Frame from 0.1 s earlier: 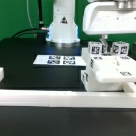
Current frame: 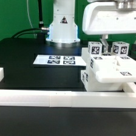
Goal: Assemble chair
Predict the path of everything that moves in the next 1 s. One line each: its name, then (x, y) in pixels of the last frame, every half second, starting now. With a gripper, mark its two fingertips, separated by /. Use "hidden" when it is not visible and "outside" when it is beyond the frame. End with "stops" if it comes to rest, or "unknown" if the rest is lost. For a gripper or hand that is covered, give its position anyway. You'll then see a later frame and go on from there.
gripper: (113, 52)/(131, 51) (117, 52)/(127, 51) (115, 51)/(126, 51)

